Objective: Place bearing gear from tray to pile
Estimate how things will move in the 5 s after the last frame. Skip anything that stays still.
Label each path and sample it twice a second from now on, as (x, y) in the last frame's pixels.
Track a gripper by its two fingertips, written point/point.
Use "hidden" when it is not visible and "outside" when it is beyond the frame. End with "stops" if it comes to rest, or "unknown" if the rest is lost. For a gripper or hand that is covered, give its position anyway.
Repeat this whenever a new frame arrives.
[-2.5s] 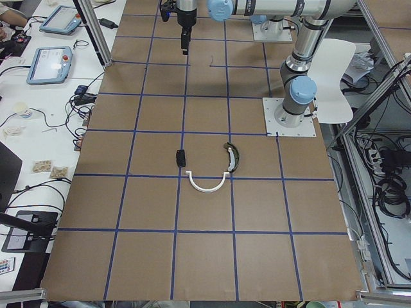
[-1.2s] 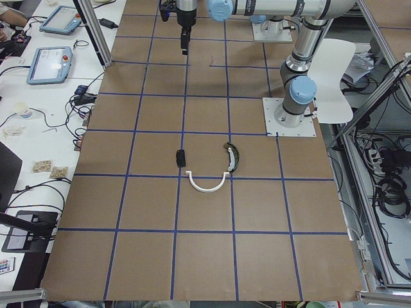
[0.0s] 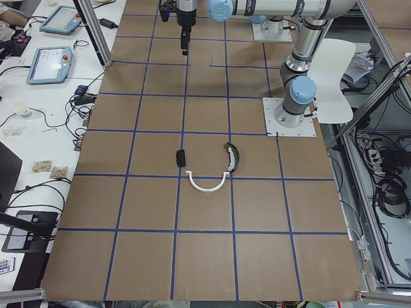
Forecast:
robot's left gripper: (185, 55)/(188, 43) (185, 58)/(187, 45) (185, 58)/(187, 45) (185, 58)/(187, 45) (185, 58)/(187, 45) (187, 57)/(189, 44) (189, 58)/(191, 45) (190, 60)/(190, 49) (195, 64)/(195, 54) (198, 69)/(198, 59) (200, 71)/(201, 61)
robot's right gripper: outside outside (179, 5)/(179, 3) (184, 42)/(185, 39) (197, 63)/(198, 61) (200, 67)/(200, 64) (185, 47)/(189, 39) (185, 3)/outside outside stops

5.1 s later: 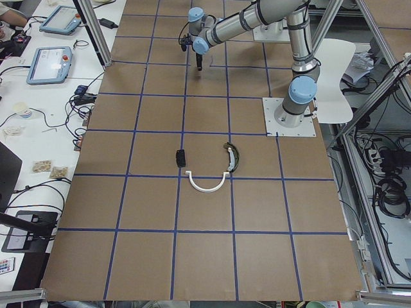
small black bearing gear: (200, 67) (200, 68) (197, 70) (193, 81) (190, 122) (192, 136) (194, 145) (195, 154) stops
robot's left gripper: (201, 71)/(201, 61) (201, 71)/(201, 64) (200, 69)/(201, 67) (190, 81)/(190, 78) (190, 123)/(190, 120) (195, 152)/(196, 148) (196, 160)/(197, 153) (191, 152)/(193, 140) (180, 127)/(182, 117) (179, 99)/(180, 88) (183, 85)/(183, 75)
robot's right gripper: outside outside outside outside outside outside outside outside (183, 27)/(185, 25) (194, 54)/(196, 52) (198, 64)/(200, 62)

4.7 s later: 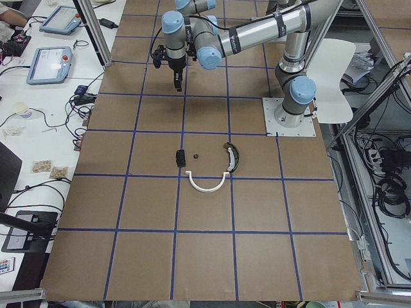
small black bearing gear: (195, 59) (198, 64) (200, 68) (200, 68) (200, 68) (200, 69) (200, 70) (199, 69) (196, 91) (194, 118) (191, 145)
robot's left gripper: (180, 91)/(181, 81) (185, 82)/(186, 72) (191, 75)/(192, 67) (195, 66)/(195, 58) (199, 69)/(199, 61) (200, 71)/(200, 64) (202, 73)/(201, 68) (200, 71)/(200, 69) (193, 84)/(193, 82) (192, 126)/(194, 122) (192, 146)/(193, 143)
robot's right gripper: (196, 61)/(198, 59) (199, 66)/(201, 63) (187, 51)/(193, 44) (184, 7)/(190, 0) outside outside stops

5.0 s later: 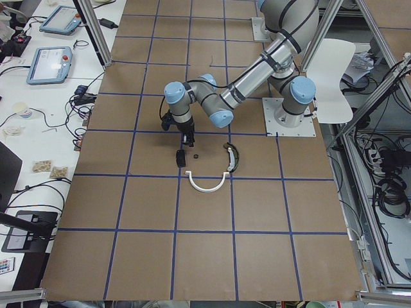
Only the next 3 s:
robot's left gripper: (192, 146)/(193, 142) (193, 151)/(194, 147) (191, 148)/(194, 135) (180, 102)/(183, 90) (182, 58)/(184, 45) (192, 50)/(194, 37) (193, 50)/(195, 37)

